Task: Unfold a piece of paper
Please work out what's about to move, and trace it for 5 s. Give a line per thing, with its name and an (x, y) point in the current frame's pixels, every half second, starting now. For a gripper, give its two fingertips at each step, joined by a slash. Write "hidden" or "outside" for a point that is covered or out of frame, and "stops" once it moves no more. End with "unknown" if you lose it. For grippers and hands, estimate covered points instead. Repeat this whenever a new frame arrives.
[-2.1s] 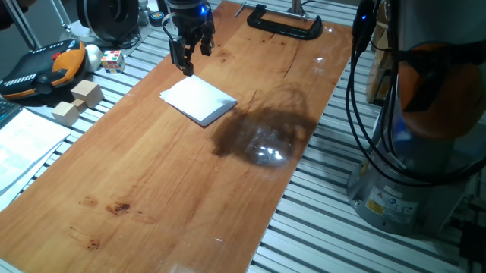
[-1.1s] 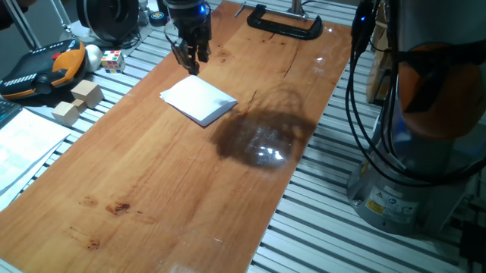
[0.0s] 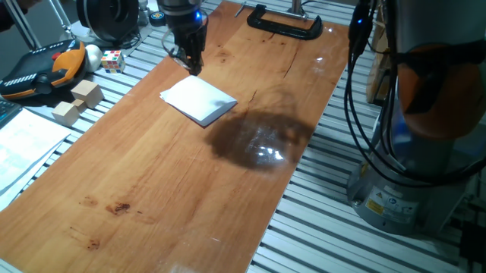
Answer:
black two-finger gripper: (194, 74)/(197, 71) (193, 75)/(196, 72) (187, 79)/(190, 77) (181, 84)/(186, 82) (181, 85)/(186, 84) (183, 86)/(187, 85) stops

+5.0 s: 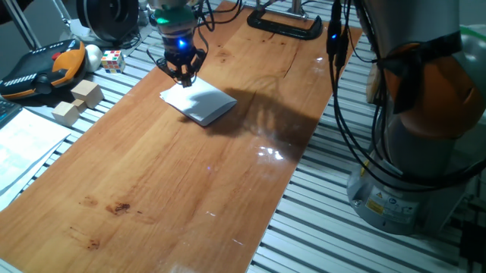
black two-finger gripper: (185, 87)/(190, 86) (179, 89)/(185, 88) (174, 91)/(179, 90) (172, 93)/(178, 92) (171, 95)/(175, 94) (169, 94)/(174, 93) (169, 94)/(174, 93) (168, 94)/(172, 93) (161, 92)/(167, 91) (155, 92)/(168, 91) (153, 94)/(169, 92)

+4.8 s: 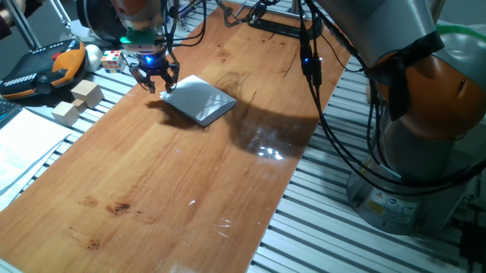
black two-finger gripper: (153, 93)/(169, 92) (153, 95)/(170, 93) (153, 96)/(170, 95) (158, 95)/(170, 94) (162, 94)/(170, 93) (166, 93)/(170, 92) (171, 86)/(176, 85) (178, 81)/(182, 80) (182, 79)/(186, 78) stops

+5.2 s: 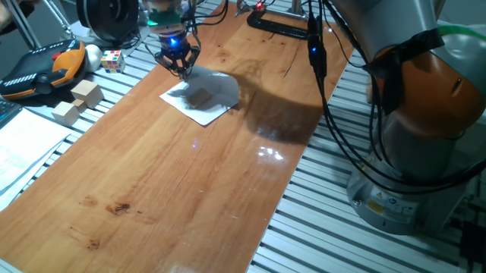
white paper sheet: (203, 93) (206, 90) (208, 89) (211, 87) (215, 83) (215, 87) stops
black two-finger gripper: (183, 79)/(187, 78) (187, 68)/(191, 67) (193, 64)/(197, 64) (194, 64)/(201, 63) (197, 63)/(207, 61) (198, 63)/(209, 61) (199, 66)/(207, 64) (195, 65)/(200, 64) stops

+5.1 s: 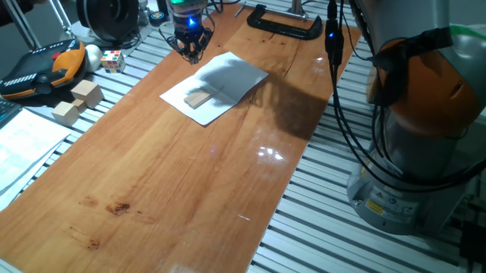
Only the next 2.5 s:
black two-finger gripper: (192, 64)/(197, 64) (189, 63)/(193, 62) (185, 61)/(190, 61) (181, 60)/(187, 59) (175, 59)/(181, 57) (176, 58)/(181, 56)

